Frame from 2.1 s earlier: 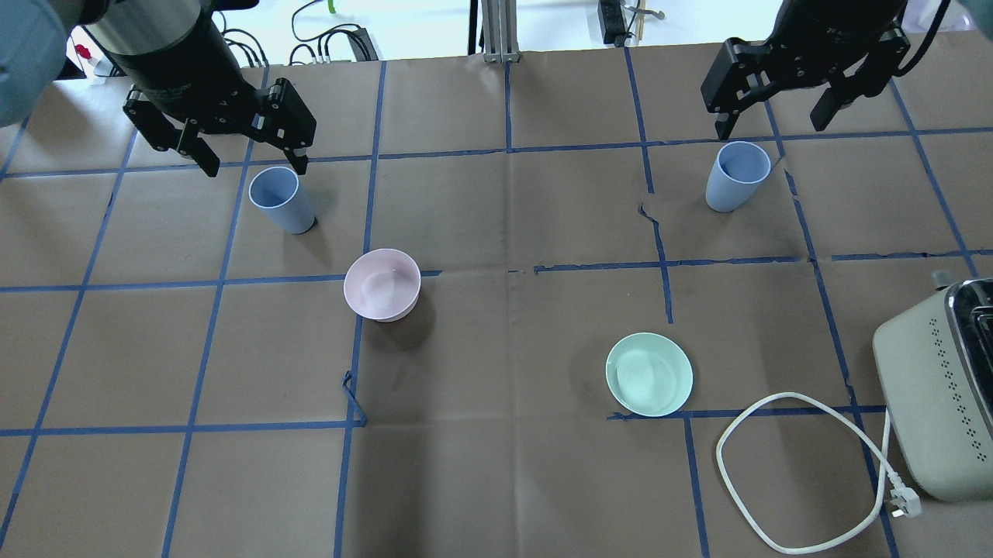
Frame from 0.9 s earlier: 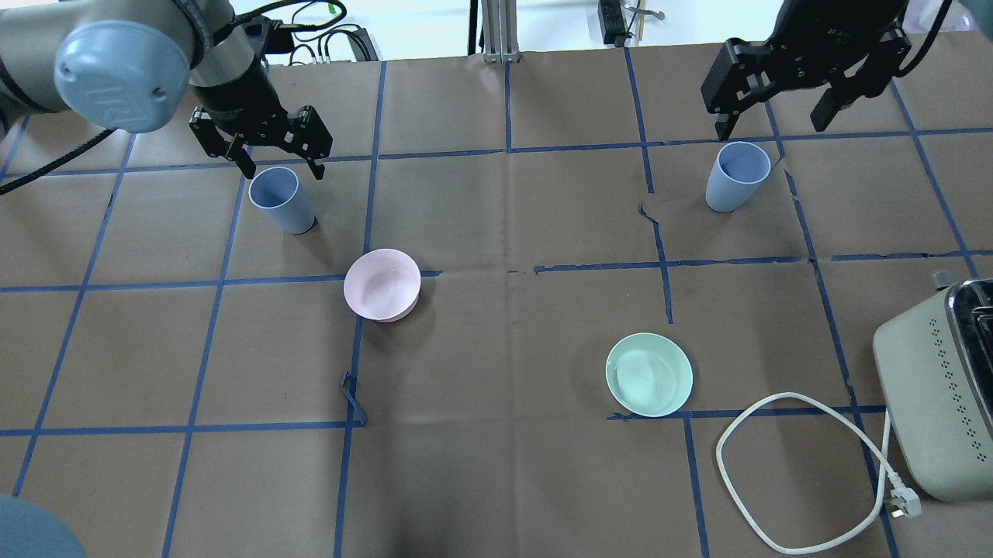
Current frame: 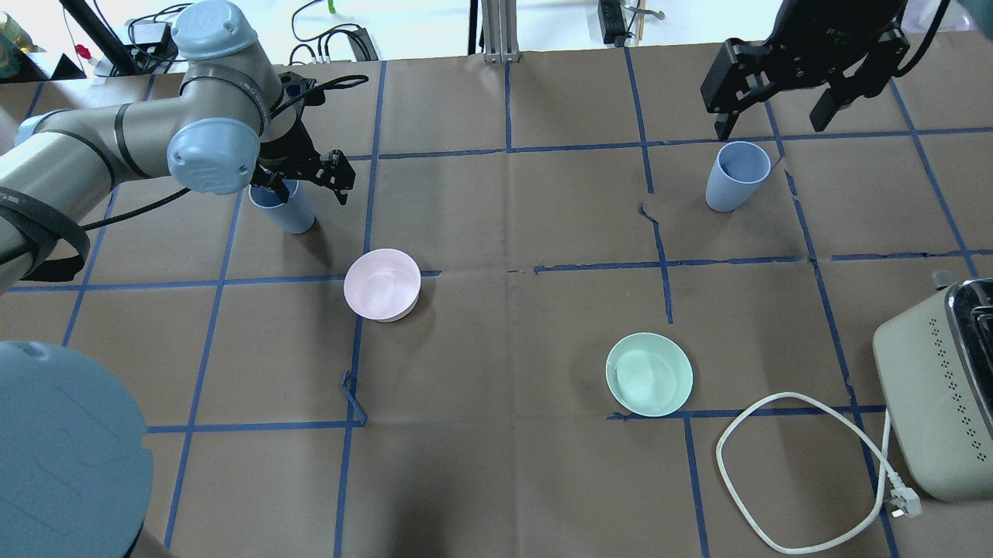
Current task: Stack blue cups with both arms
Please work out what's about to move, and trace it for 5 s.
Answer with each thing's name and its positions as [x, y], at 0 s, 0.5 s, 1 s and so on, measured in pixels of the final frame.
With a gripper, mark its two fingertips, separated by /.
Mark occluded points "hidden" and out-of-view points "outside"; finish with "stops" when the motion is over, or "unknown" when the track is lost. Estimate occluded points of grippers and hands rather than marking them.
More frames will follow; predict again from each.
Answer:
blue cup: [282, 200] [284, 203] [287, 207] [319, 195] [372, 171] [465, 172] [502, 190] [502, 195] [505, 189] stops
blue cup: [737, 177] [737, 177] [737, 177] [737, 177] [737, 177] [737, 177] [737, 177] [737, 177] [738, 177] [743, 170] [740, 148]
robot's left gripper: [290, 200]/[343, 200] [283, 201]/[335, 201] [304, 206]/[320, 206] [315, 190]/[318, 190] [387, 161]/[390, 161] [488, 162]/[491, 162] [524, 186]/[527, 187] [522, 189]/[525, 190] [523, 186]/[526, 186] [507, 181]/[541, 185] [479, 149]/[540, 156]
robot's right gripper: [723, 133]/[810, 126] [735, 131]/[821, 121] [845, 122]/[928, 112] [838, 119]/[910, 115] [789, 137]/[851, 134] [765, 155]/[823, 152] [749, 156]/[805, 152] [743, 165]/[797, 161] [749, 171]/[782, 169] [764, 169]/[769, 169] [792, 136]/[795, 135]

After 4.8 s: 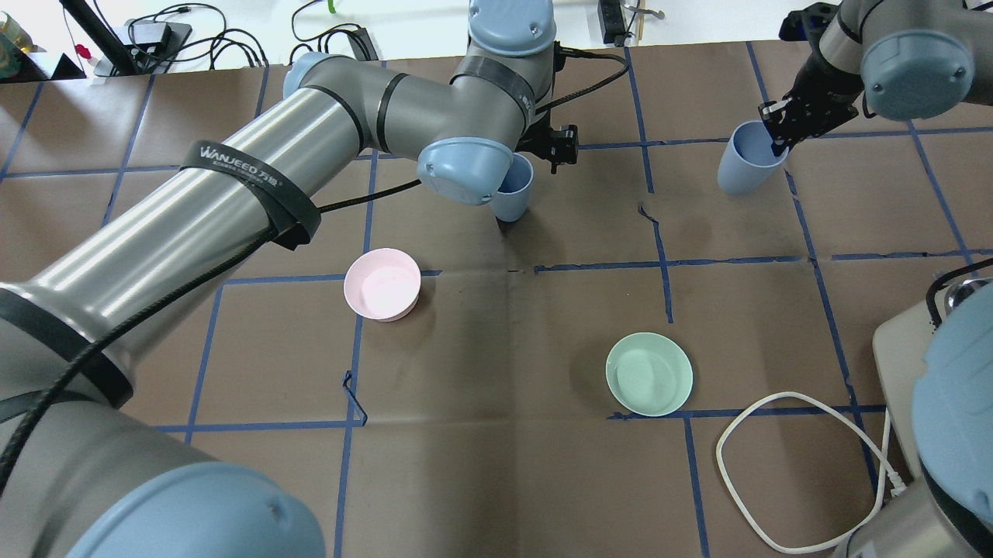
blue cup: [751, 157] [717, 130] [684, 103] [637, 85] [557, 100] [518, 127] [517, 149] [512, 153] [506, 159] [506, 165] [507, 167]
robot's left gripper: [492, 160]/[550, 166] [416, 132]/[484, 141] [320, 151]/[396, 160] [265, 172]/[344, 178] [255, 172]/[335, 177] stops
robot's right gripper: [778, 150]/[781, 150] [816, 111]/[819, 111] [762, 86]/[765, 86] [669, 74]/[672, 74] [580, 95]/[584, 95] [547, 122]/[550, 122] [545, 143]/[548, 143] [540, 144]/[543, 144] [533, 149]/[536, 149] [527, 157]/[535, 157] [512, 147]/[555, 148]

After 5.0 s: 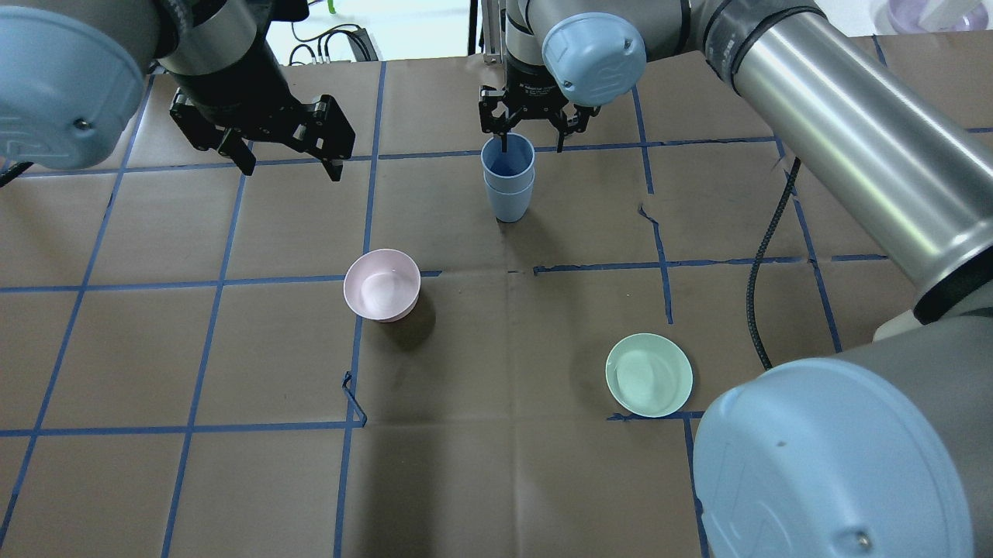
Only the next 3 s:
robot's right gripper: [512, 146]/[556, 147] [554, 114]/[623, 117] [677, 117]/[763, 117] [726, 161]/[820, 164] [700, 169]/[792, 167] [703, 150]/[793, 147] [704, 149]/[794, 146]

